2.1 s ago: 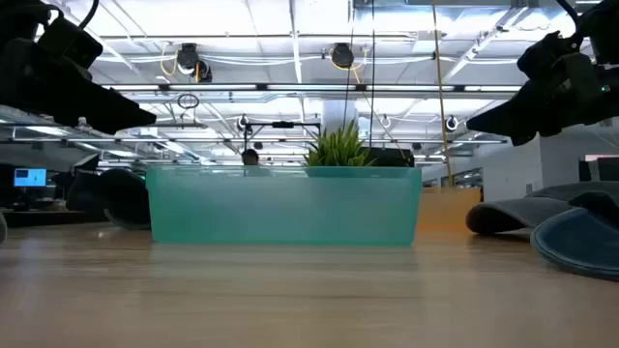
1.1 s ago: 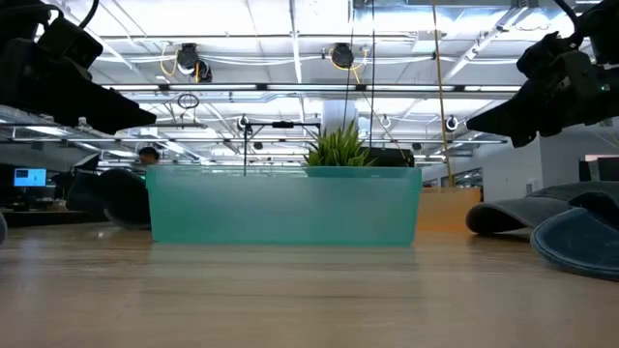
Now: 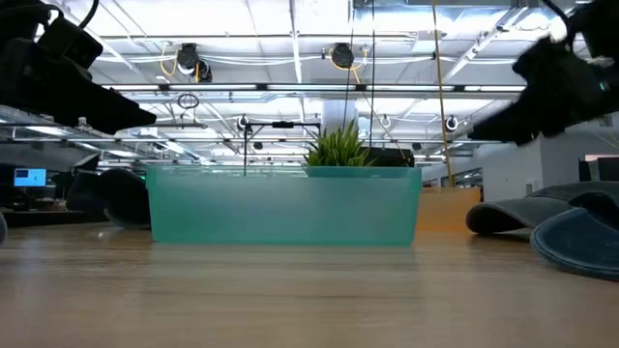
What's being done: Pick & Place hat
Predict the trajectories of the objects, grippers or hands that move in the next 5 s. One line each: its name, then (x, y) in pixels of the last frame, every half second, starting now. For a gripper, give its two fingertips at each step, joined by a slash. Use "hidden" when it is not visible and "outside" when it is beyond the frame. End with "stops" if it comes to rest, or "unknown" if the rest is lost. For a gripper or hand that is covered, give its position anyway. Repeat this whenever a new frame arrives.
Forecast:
robot's right gripper: (473, 116)/(469, 124) (459, 41)/(457, 63) (436, 12)/(442, 35) outside outside outside outside/(513, 7) (571, 40)/(583, 55) outside/(613, 103) outside outside/(616, 183)

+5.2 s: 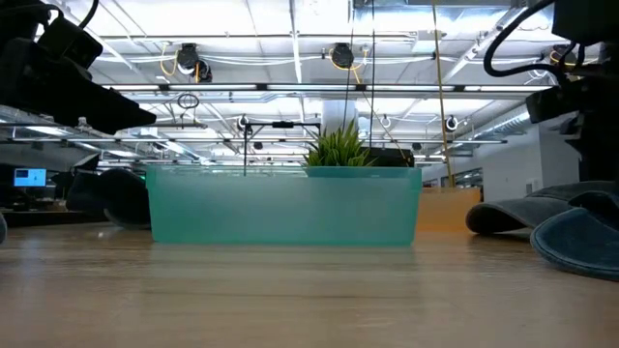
gray baseball cap: (553, 207) (554, 207) (555, 207) (552, 182) (547, 151) (530, 112) (466, 65) (418, 52) (391, 36) (366, 16) (362, 6)
robot's left gripper: (157, 120)/(139, 110) (157, 119)/(139, 109) (157, 119)/(139, 110) (157, 119)/(139, 110) (157, 120)/(139, 110) (157, 119)/(139, 110) (157, 119)/(139, 110) (157, 119)/(139, 109) (160, 105)/(144, 88) (163, 67)/(147, 39) (184, 29)/(173, 2)
robot's right gripper: outside/(605, 188) outside outside outside outside (547, 113)/(547, 113) (476, 77)/(476, 77) (428, 76)/(428, 76) (395, 56)/(395, 56) (371, 27)/(371, 27) (367, 19)/(367, 19)

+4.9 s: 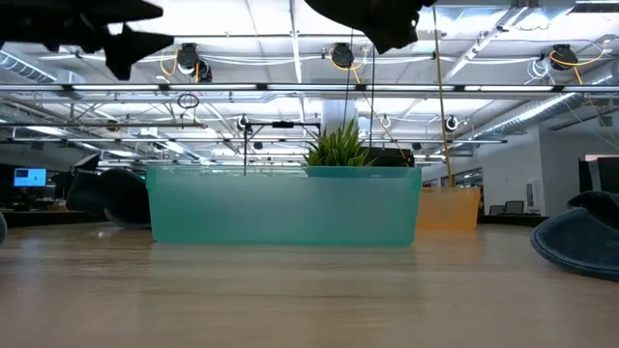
gray baseball cap: (366, 5) (348, 12) (344, 16) (340, 21) (339, 23) (337, 23) (337, 9) (306, 2) (269, 0) (253, 0) (263, 0)
robot's left gripper: (177, 38)/(166, 11) outside outside outside outside outside outside outside outside outside outside
robot's right gripper: (367, 20)/(367, 20) (358, 27)/(358, 27) (350, 44)/(350, 44) (350, 42)/(350, 42) (350, 42)/(350, 42) (344, 42)/(346, 39) (341, 30)/(350, 18) (346, 13)/outside outside outside outside

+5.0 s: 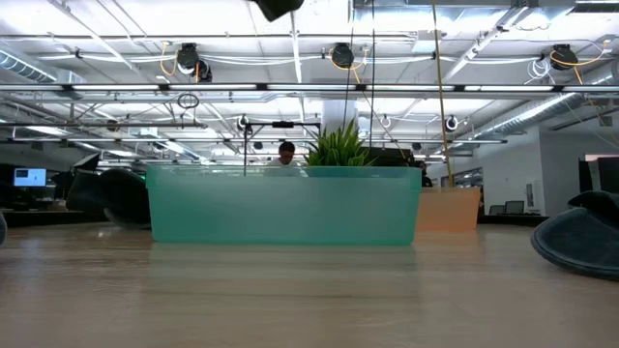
gray baseball cap: (263, 0) hidden hidden hidden hidden hidden (324, 0) (397, 10) (441, 20) (453, 32) (450, 55)
robot's right gripper: outside outside outside outside outside outside outside outside outside outside (428, 11)/(429, 11)

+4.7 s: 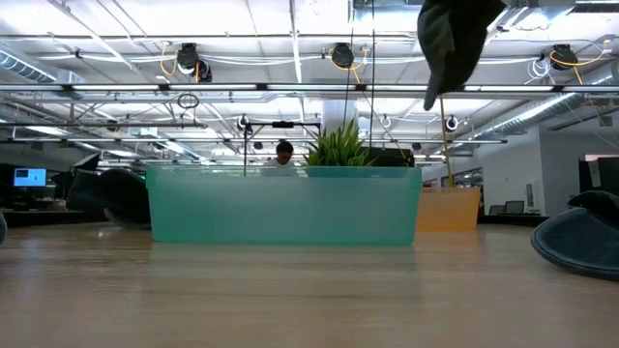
gray baseball cap: (455, 39) (447, 66) (439, 96) (431, 122) (434, 145) (414, 153) (393, 162) (412, 182) (435, 191) (435, 193) (429, 198)
robot's right gripper: outside (426, 24)/(427, 24) (414, 61)/(415, 61) (411, 81)/(411, 81) (423, 115)/(423, 115) (396, 101)/(396, 101) (384, 123)/(384, 123) (415, 146)/(419, 143) (428, 126)/(440, 120) (428, 167)/(434, 164) (400, 184)/(403, 183)

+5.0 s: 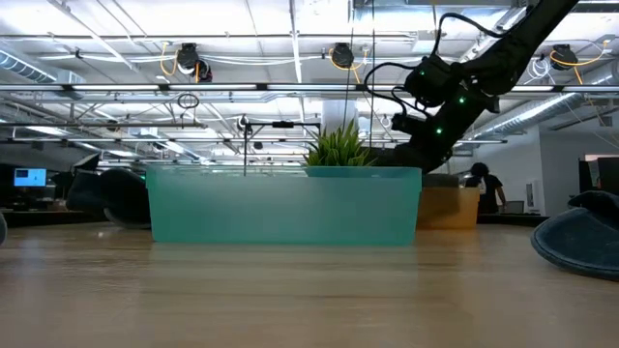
robot's left gripper: outside outside outside outside outside outside (240, 18)/(252, 7) (235, 81)/(251, 82) (228, 133)/(246, 136) (225, 181)/(242, 187) (216, 194)/(231, 201)
robot's right gripper: (400, 184)/(403, 183) (396, 165)/(398, 164) (392, 109)/(397, 109) (401, 56)/(399, 67) (405, 6)/(405, 23) outside/(410, 5) outside outside outside stops

